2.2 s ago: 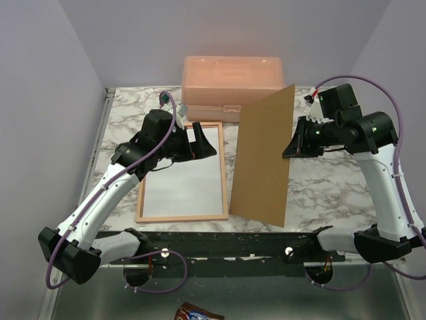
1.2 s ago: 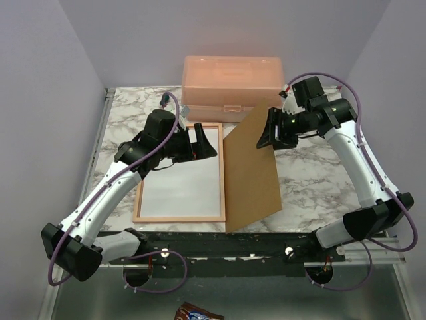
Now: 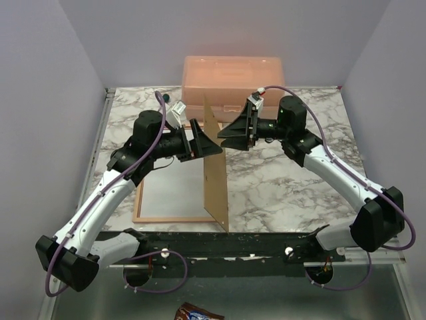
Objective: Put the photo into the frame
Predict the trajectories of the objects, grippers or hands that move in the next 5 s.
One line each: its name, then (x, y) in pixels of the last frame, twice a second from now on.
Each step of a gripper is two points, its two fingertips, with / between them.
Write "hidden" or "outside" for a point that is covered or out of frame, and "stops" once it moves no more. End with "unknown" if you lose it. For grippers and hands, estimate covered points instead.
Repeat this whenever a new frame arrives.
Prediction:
brown backing board: (216, 165) (213, 167) (211, 170) (207, 169) (188, 151) (173, 142) (165, 145) (170, 150) (181, 156) (191, 160) (201, 164)
wooden picture frame: (181, 171) (181, 171) (181, 171) (181, 171) (181, 171) (181, 171) (181, 171) (187, 174) (202, 180) (217, 181) (217, 181)
white photo sheet: (181, 171) (181, 171) (181, 171) (181, 171) (181, 171) (181, 171) (181, 171) (187, 174) (202, 180) (217, 181) (217, 181)
robot's left gripper: (206, 153)/(221, 149) (198, 159)/(213, 155) (197, 159)/(200, 158) (192, 159)/(192, 159) (168, 148)/(168, 148) (153, 146)/(153, 146) (146, 151)/(146, 151) (150, 152)/(150, 152) (160, 153)/(161, 153) (169, 156)/(170, 155) (178, 158)/(178, 157)
robot's right gripper: (218, 135)/(221, 144) (223, 136)/(233, 143) (227, 141)/(240, 147) (236, 146)/(254, 150) (243, 159)/(262, 164) (229, 174)/(242, 177) (218, 180)/(226, 181) (226, 180)/(227, 180) (245, 190)/(247, 190) (254, 187)/(266, 187) (257, 177)/(273, 181)

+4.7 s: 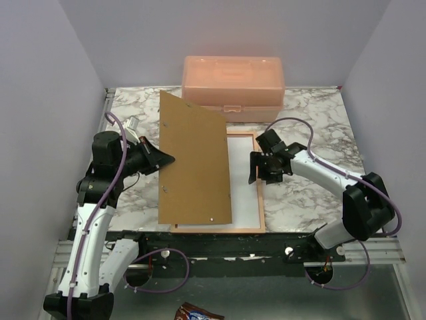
brown backing board: (195, 162) (206, 167) (211, 171) (214, 173) (218, 175) stops
robot's left gripper: (173, 157)/(174, 157) (182, 159)/(182, 159) (187, 162)/(187, 162) (189, 163)/(189, 163) (194, 166)/(195, 165) (196, 167)/(197, 166) (196, 166)/(197, 165) (192, 165)/(192, 164) (196, 163)/(196, 163) (198, 163)/(199, 162) (191, 171)/(200, 165)
robot's right gripper: (251, 180)/(268, 182) (259, 176)/(275, 183) (255, 176)/(268, 184) (253, 175)/(265, 183) stops

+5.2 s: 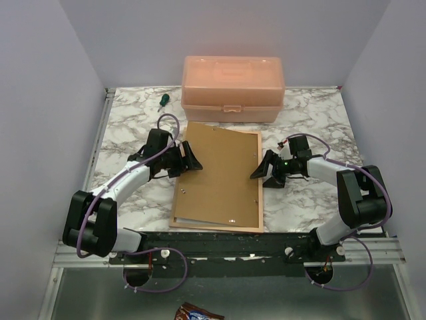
robot's left gripper: (188, 172)/(202, 167) (181, 177)/(199, 172) (175, 178)/(196, 174) (175, 188)/(195, 183) (178, 196)/(196, 192) (174, 203)/(191, 200) (176, 200)/(190, 197) (181, 199)/(183, 198) (177, 199)/(192, 197) (171, 198)/(192, 193) (166, 201)/(187, 196)
robot's right gripper: (251, 177)/(262, 185) (251, 177)/(262, 185) (251, 177)/(262, 185) (253, 179)/(265, 187) (254, 181)/(266, 188) (254, 181)/(267, 188) (254, 181)/(267, 188) (254, 181)/(267, 188) (254, 181)/(267, 188) (246, 186)/(262, 188) (251, 197)/(268, 198)

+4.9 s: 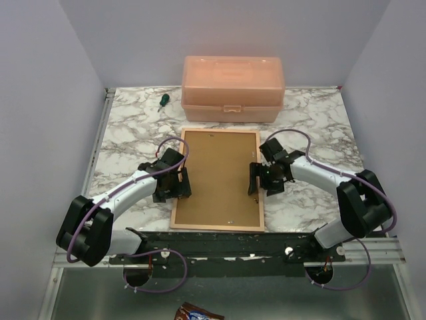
brown backing board: (219, 178) (219, 178) (219, 178) (219, 178) (222, 183) (224, 188) (225, 192) (225, 193) stops
wooden picture frame: (219, 178) (219, 178) (219, 178) (219, 178) (222, 183) (224, 188) (225, 192) (225, 193) stops
robot's left gripper: (166, 200)/(187, 195) (166, 202)/(187, 197) (166, 201)/(187, 197) (174, 200)/(193, 195) (179, 206)/(195, 203) (181, 221)/(200, 217) (175, 210)/(196, 204) (180, 204)/(198, 199) stops
robot's right gripper: (249, 193)/(267, 194) (256, 199)/(266, 199) (258, 199)/(264, 198) (245, 190)/(264, 192) (247, 193)/(265, 194) (251, 202)/(270, 204) (249, 191)/(270, 193) (250, 167)/(270, 171) (255, 163)/(268, 165) (262, 163)/(263, 163) (261, 168)/(269, 169)

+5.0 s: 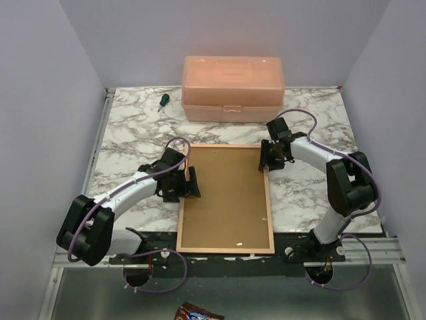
brown backing board: (225, 197) (225, 197) (225, 197) (226, 196) (228, 195) (229, 195) (230, 196) (231, 193) (231, 190) stops
wooden picture frame: (225, 197) (225, 197) (225, 197) (226, 196) (228, 195) (229, 195) (230, 196) (231, 193) (231, 190) stops
robot's left gripper: (180, 200)/(200, 195) (181, 174)/(199, 169) (182, 174)/(195, 171) (186, 172)/(189, 171) (182, 175)/(193, 173) (179, 193)/(197, 188) (188, 210)/(205, 205) (192, 219)/(210, 215) (207, 224)/(225, 220) (211, 217)/(228, 214) (205, 206)/(220, 200)
robot's right gripper: (260, 167)/(270, 169) (254, 167)/(270, 170) (254, 168)/(270, 171) (254, 170)/(270, 174) (253, 170)/(272, 174) (256, 173)/(276, 178) (251, 182)/(270, 187) (238, 162)/(257, 165) (241, 158)/(262, 160) (257, 170)/(280, 173) (271, 188)/(293, 197)

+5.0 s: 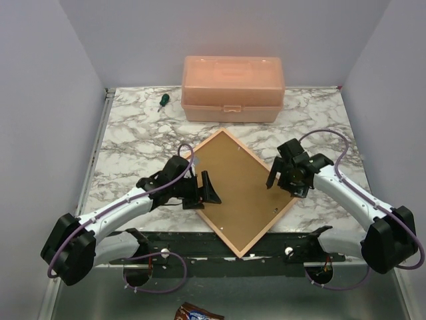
brown backing board: (232, 189) (231, 188) (230, 187) (226, 183) (222, 180) (219, 178) (221, 179) (222, 180) (223, 180) (221, 178) (220, 177)
wooden picture frame: (232, 189) (231, 188) (230, 187) (226, 183) (222, 180) (219, 178) (221, 179) (222, 180) (223, 180) (221, 178) (220, 177)
robot's left gripper: (205, 206)/(221, 201) (198, 200)/(213, 194) (191, 192)/(206, 186) (176, 179)/(194, 173) (152, 177)/(172, 170) (149, 181)/(167, 173) (157, 185)/(175, 178) (165, 210)/(184, 205) (165, 208)/(186, 201) stops
robot's right gripper: (270, 186)/(292, 195) (278, 200)/(294, 209) (283, 205)/(285, 206) (281, 191)/(282, 192) (275, 174)/(283, 177) (264, 179)/(283, 186) (257, 175)/(275, 183) (258, 167)/(276, 172) (259, 166)/(277, 171) (263, 163)/(274, 165) (267, 162)/(273, 163)

